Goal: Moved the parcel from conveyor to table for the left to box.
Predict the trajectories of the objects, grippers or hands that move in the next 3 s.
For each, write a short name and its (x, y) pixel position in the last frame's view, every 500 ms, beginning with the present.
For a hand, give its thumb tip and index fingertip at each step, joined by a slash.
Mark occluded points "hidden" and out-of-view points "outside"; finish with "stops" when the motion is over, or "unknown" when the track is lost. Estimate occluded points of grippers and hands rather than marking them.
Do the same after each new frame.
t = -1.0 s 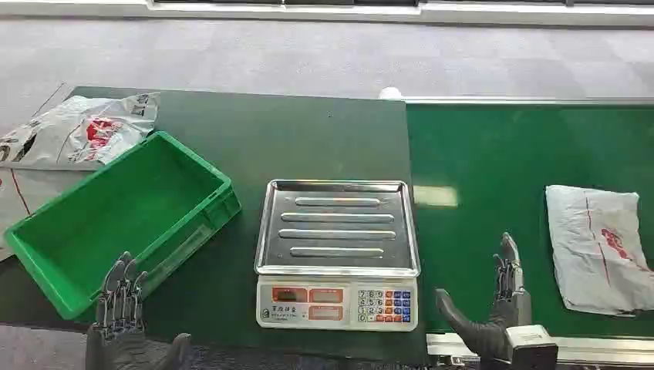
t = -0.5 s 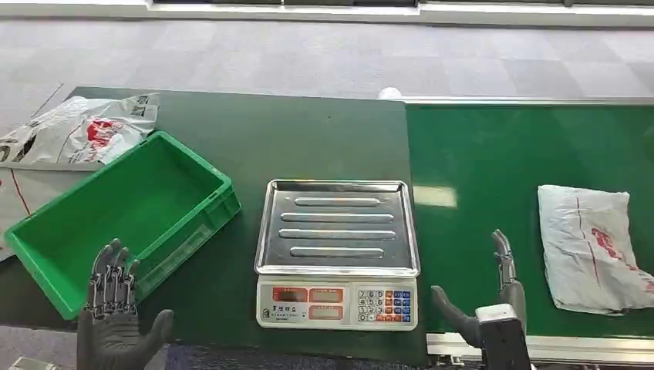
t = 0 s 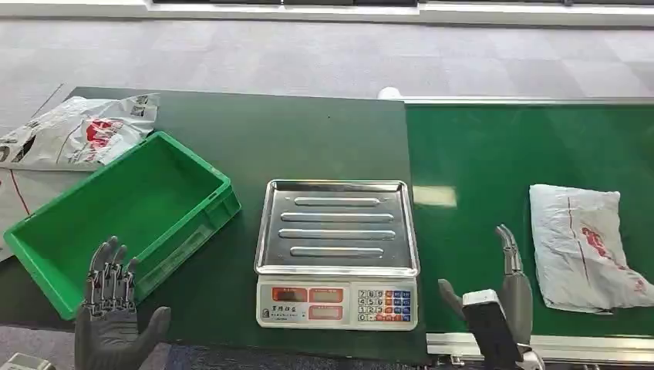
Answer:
white plastic parcel with red print: (582, 250) (580, 251) (574, 234) (567, 216) (560, 198) (458, 198) (378, 215)
left robot hand: (163, 310)/(134, 260) (153, 321)/(123, 272) (155, 322)/(125, 272) (157, 322)/(127, 271) (158, 323)/(130, 271) (165, 322)/(134, 272) (182, 318)/(154, 270)
right robot hand: (442, 281)/(502, 226) (570, 233)/(617, 198) (568, 223)/(612, 191) (566, 213)/(608, 184) (564, 202)/(603, 177) (469, 196)/(493, 167) (379, 198)/(386, 171)

